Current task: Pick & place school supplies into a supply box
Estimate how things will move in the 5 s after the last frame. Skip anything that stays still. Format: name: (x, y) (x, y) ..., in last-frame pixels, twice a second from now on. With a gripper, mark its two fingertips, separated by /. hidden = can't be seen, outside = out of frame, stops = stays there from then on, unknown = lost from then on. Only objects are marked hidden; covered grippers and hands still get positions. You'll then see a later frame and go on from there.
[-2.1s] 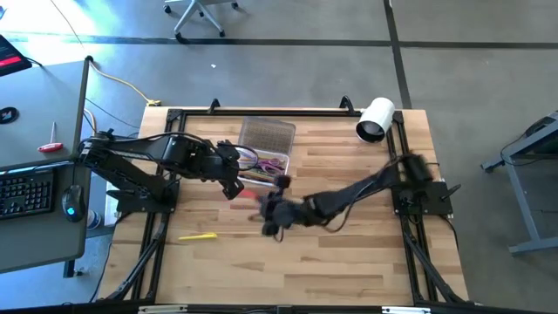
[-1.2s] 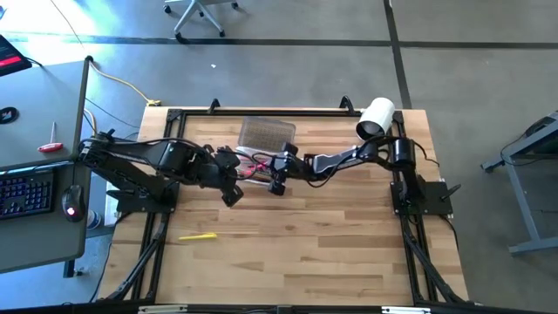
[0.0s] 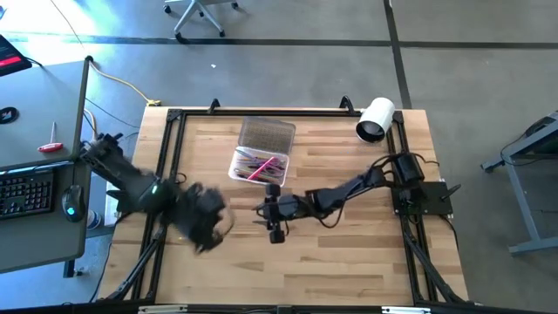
yellow pen: hidden (199, 236) (199, 236) (199, 236) (199, 236) (199, 236) (202, 235) (218, 234) (239, 220) (253, 204) hidden
robot's left gripper: (223, 216)/(224, 217) (188, 243)/(189, 246) (196, 234)/(198, 240) (193, 232)/(195, 237) (194, 232)/(196, 237) (196, 237)/(197, 242) (198, 238)/(199, 240) (211, 235)/(212, 237) (237, 227)/(237, 229) (262, 181)/(263, 183) (255, 161)/(256, 166)
robot's right gripper: (253, 221)/(252, 211) (253, 225)/(252, 215) (254, 228)/(253, 219) (256, 228)/(254, 220) (255, 228)/(254, 219) (256, 228)/(255, 220) (256, 228)/(255, 220) (257, 234)/(256, 226) (259, 244)/(257, 236) (267, 268)/(264, 259) (273, 267)/(270, 258)

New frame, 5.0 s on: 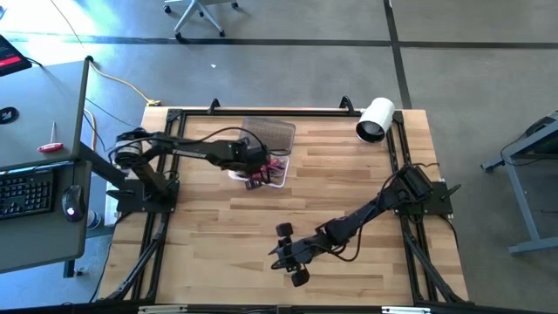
clear plastic supply box with hinged lid: (263, 152) (261, 161) (260, 165) (260, 165) (260, 165) (260, 165) (261, 165) (265, 164) (269, 164) stops
pink pen: (262, 169) (260, 188) (257, 194) (259, 194) (259, 194) (259, 194) (260, 194) (265, 194) (271, 194) stops
yellow pen: hidden hidden hidden (250, 187) (249, 187) (249, 187) (250, 187) (256, 186) (261, 186) stops
robot's left gripper: (255, 161)/(256, 166) (260, 183)/(261, 190) (268, 175)/(270, 183) (264, 168)/(265, 176) (275, 175)/(276, 182) (275, 173)/(276, 180) (270, 176)/(271, 183) (280, 176)/(281, 183) (289, 178)/(290, 185) (298, 174)/(299, 181) (269, 174)/(269, 182)
robot's right gripper: (273, 267)/(270, 258) (272, 265)/(270, 256) (274, 265)/(271, 256) (275, 266)/(272, 257) (278, 264)/(275, 255) (281, 268)/(278, 259) (293, 264)/(291, 256) (300, 268)/(297, 259) stops

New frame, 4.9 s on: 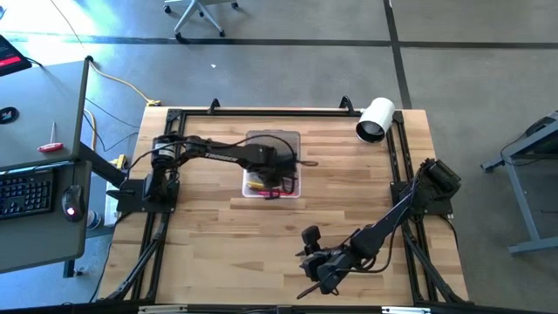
pink pen: (275, 194) (276, 194) (280, 191) (284, 188) stops
robot's left gripper: (276, 174)/(277, 181) (259, 169)/(260, 177) (258, 168)/(259, 175) (270, 173)/(270, 174) (270, 170)/(270, 172) (270, 175)/(271, 184) (258, 169)/(259, 178) (237, 159)/(238, 160) (216, 155)/(216, 155) (235, 145)/(235, 145) (238, 139)/(238, 139)
robot's right gripper: (301, 267)/(298, 259) (300, 267)/(297, 258) (300, 267)/(297, 258) (300, 267)/(297, 258) (300, 268)/(298, 259) (300, 267)/(297, 258) (304, 237)/(303, 229) (324, 193)/(326, 186) (324, 157)/(324, 156) (311, 139)/(311, 139) (307, 136)/(307, 136)

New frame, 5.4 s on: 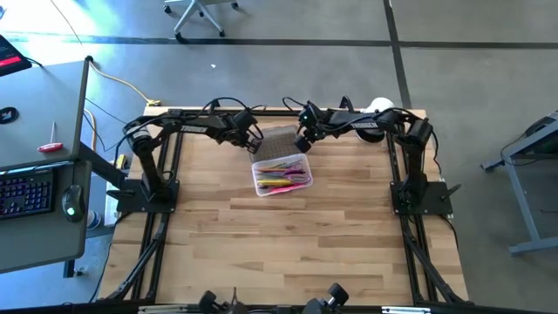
clear plastic supply box with hinged lid: (279, 160) (282, 160) (284, 159) (288, 164) (291, 172) (296, 189) (298, 205) stops
pink pen: (287, 188) (289, 189) (290, 190) (293, 195) (296, 201) (297, 214) (297, 226) stops
yellow pen: (274, 182) (276, 182) (278, 182) (282, 188) (285, 194) (288, 205) (289, 218) hidden hidden hidden hidden
robot's left gripper: (245, 141)/(245, 141) (254, 139)/(254, 139) (255, 136)/(255, 136) (258, 140)/(258, 140) (262, 145)/(262, 145) (267, 163)/(267, 163) (270, 181)/(270, 181) (275, 191)/(275, 191) (278, 219)/(278, 219) (280, 221)/(280, 221) (263, 190)/(263, 190)
robot's right gripper: (306, 135)/(306, 135) (305, 134)/(305, 134) (308, 133)/(308, 133) (311, 137)/(311, 137) (316, 144)/(316, 144) (325, 164)/(325, 164) (330, 187)/(330, 187) (330, 204)/(330, 204) (317, 230)/(317, 230) (317, 222)/(317, 222) (330, 199)/(330, 199)

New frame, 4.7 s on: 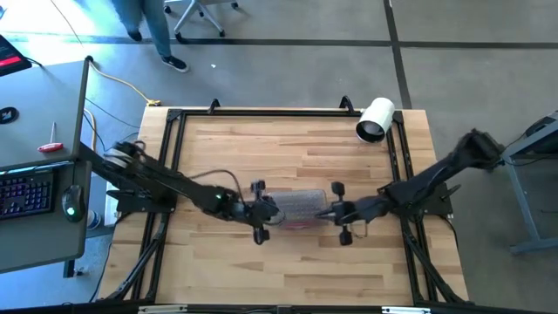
robot's left gripper: (279, 212)/(279, 213) (244, 180)/(244, 182) (230, 181)/(230, 182) (224, 176)/(224, 177) stops
robot's right gripper: (314, 219)/(314, 219) (342, 192)/(342, 192) (353, 196)/(353, 196) (351, 196)/(351, 196) (348, 192)/(348, 192) stops

